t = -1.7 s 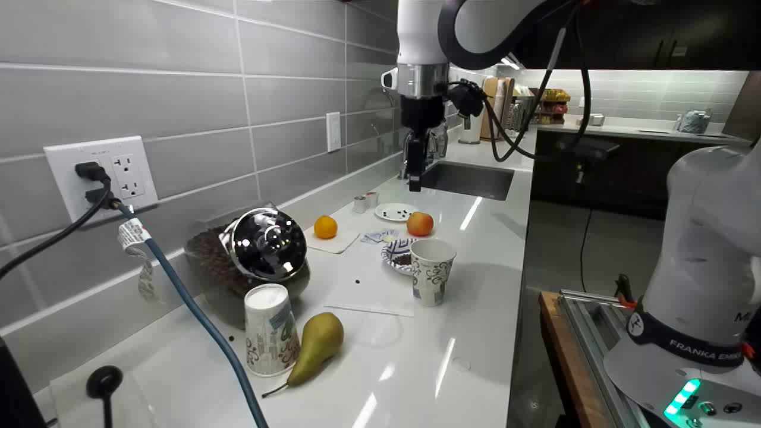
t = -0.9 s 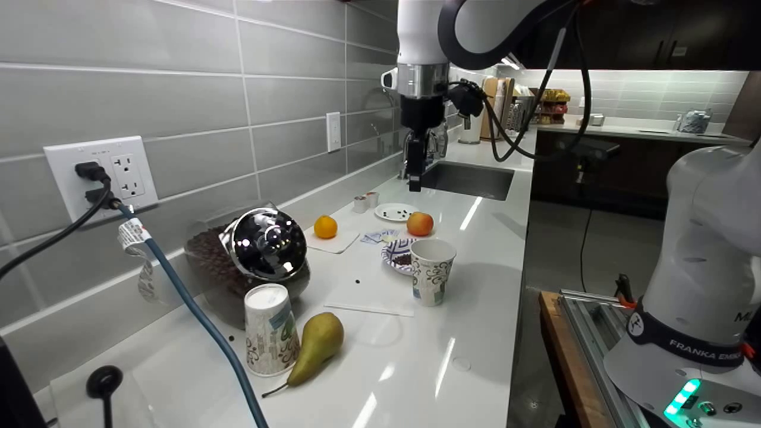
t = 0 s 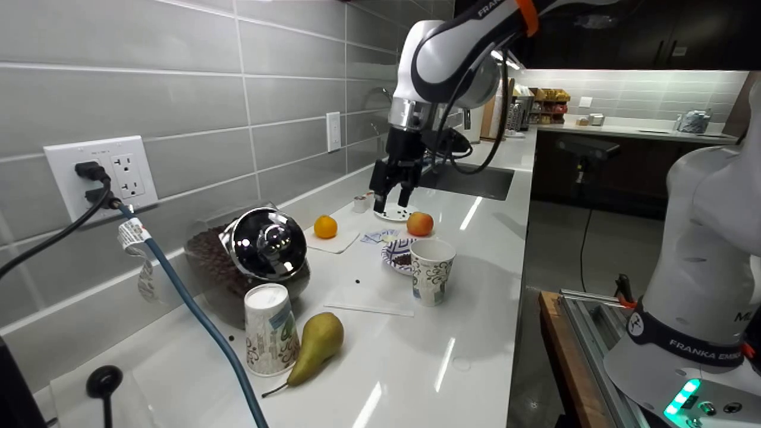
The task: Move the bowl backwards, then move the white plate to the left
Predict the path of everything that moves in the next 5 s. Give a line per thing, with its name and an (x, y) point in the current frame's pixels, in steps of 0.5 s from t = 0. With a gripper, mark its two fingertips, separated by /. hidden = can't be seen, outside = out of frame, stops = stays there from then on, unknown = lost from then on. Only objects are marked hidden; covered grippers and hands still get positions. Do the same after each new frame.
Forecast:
blue and white patterned bowl: (409, 256) (409, 256) (409, 256) (409, 256) (409, 256) (409, 256) (408, 255) (403, 254) (398, 247) (386, 246) (373, 246)
gripper: (402, 205)/(380, 211) (400, 234)/(372, 241) (404, 244)/(376, 253) (406, 243)/(377, 252) (409, 248)/(380, 257) (407, 251)/(379, 259) (396, 258)/(379, 264) (386, 262)/(378, 265) (377, 256)/(375, 257) (368, 254)/(367, 255) (353, 259)/(352, 261)

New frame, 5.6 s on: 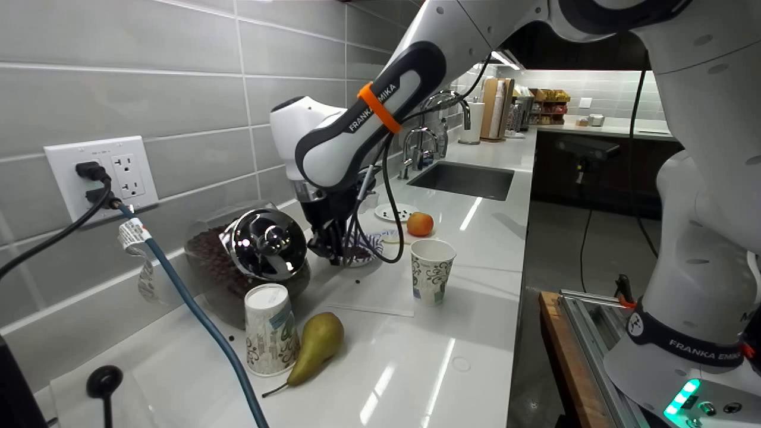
gripper: (340, 256)/(336, 263) (334, 240)/(320, 259) (364, 220)/(343, 238) (422, 191)/(399, 203) (429, 187)/(405, 198) (446, 173)/(424, 185) (421, 167)/(405, 184) (408, 174)/(390, 190) (398, 183)/(380, 198) (387, 195)/(370, 211) (387, 204)/(370, 221)

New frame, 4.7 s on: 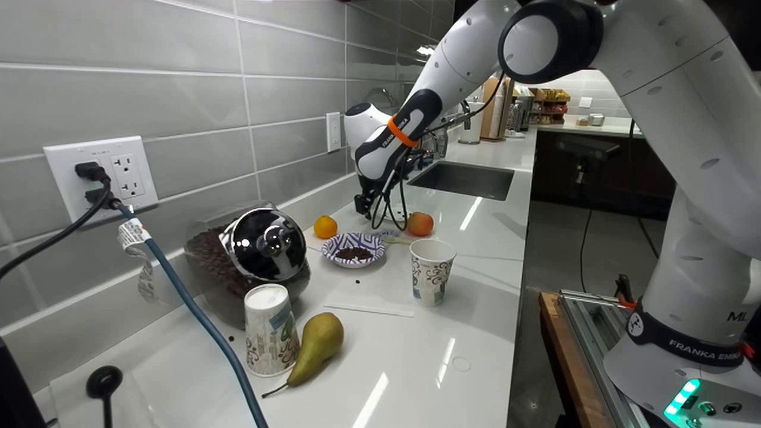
gripper: (386, 201)/(369, 217) (387, 204)/(371, 220) (391, 202)/(375, 220) (395, 203)/(380, 221) (395, 205)/(383, 220) (394, 205)/(383, 218) (392, 206)/(384, 216) (391, 207)/(385, 214) (389, 210)/(387, 213) stops

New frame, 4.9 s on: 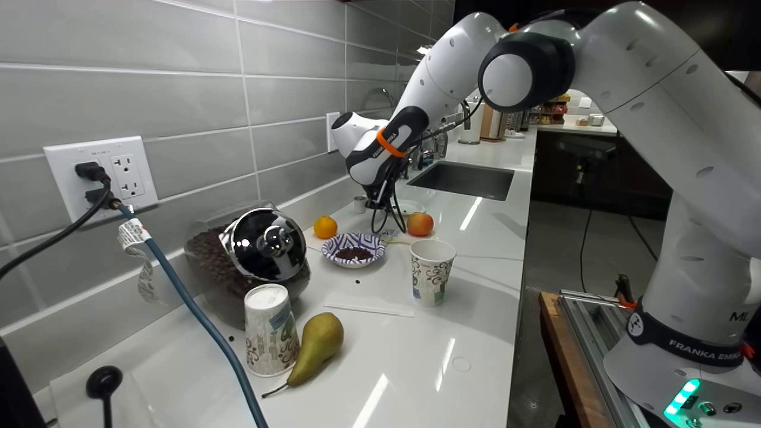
small white plate: (404, 207) (401, 198) (407, 188) (406, 190) (399, 201) (403, 214) (405, 220) (406, 228) (402, 238) (400, 247) (401, 246)
gripper: (389, 209)/(388, 210) (381, 195)/(381, 196) (386, 186)/(386, 187) (388, 185)/(387, 186) (377, 199)/(377, 199) (379, 212)/(378, 213) (376, 218)/(376, 219) (380, 227)/(379, 228) (373, 236)/(373, 237) (373, 245)/(372, 245) (378, 241)/(377, 242)

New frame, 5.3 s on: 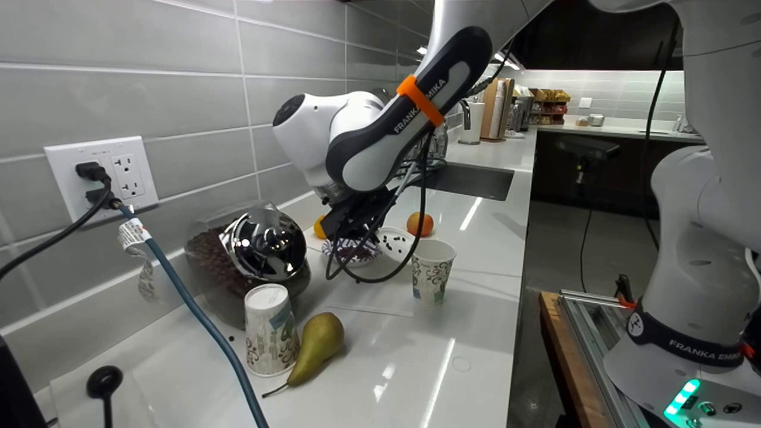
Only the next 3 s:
small white plate: (402, 246) (407, 254) (413, 261) (419, 266) stops
gripper: (376, 239)/(375, 240) (378, 252)/(377, 253) (387, 254)/(387, 254) (398, 256)/(395, 258) (410, 249)/(388, 261) (408, 218)/(376, 237) (399, 185)/(366, 206)

